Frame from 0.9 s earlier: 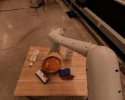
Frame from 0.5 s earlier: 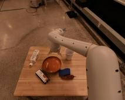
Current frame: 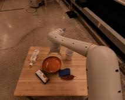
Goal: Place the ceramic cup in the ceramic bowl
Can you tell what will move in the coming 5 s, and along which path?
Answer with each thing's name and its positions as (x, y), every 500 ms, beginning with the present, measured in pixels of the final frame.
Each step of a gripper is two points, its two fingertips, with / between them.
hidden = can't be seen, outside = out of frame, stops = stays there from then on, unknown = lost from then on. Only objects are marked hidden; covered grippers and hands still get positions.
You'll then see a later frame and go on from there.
translucent white cup: (69, 54) (69, 54) (69, 54) (69, 54) (69, 54) (69, 54) (69, 54) (69, 54) (69, 54) (65, 50) (58, 51)
robot's right gripper: (60, 57)/(48, 55) (60, 57)/(48, 55) (60, 57)/(48, 55) (62, 55)/(50, 54) (70, 52)/(58, 50) (77, 52)/(64, 49) (80, 56)/(68, 52) (79, 57)/(70, 53) (73, 56)/(70, 55) (68, 52)/(67, 52) (61, 53)/(60, 53)

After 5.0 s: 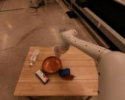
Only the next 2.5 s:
translucent white cup: (58, 51) (55, 54) (53, 57) (51, 60) (52, 60) (52, 60)
robot's right gripper: (61, 53)/(60, 53) (56, 57)/(55, 57) (58, 60)/(52, 60) (60, 60)/(48, 60) (61, 58)/(49, 58) (65, 54)/(52, 54)

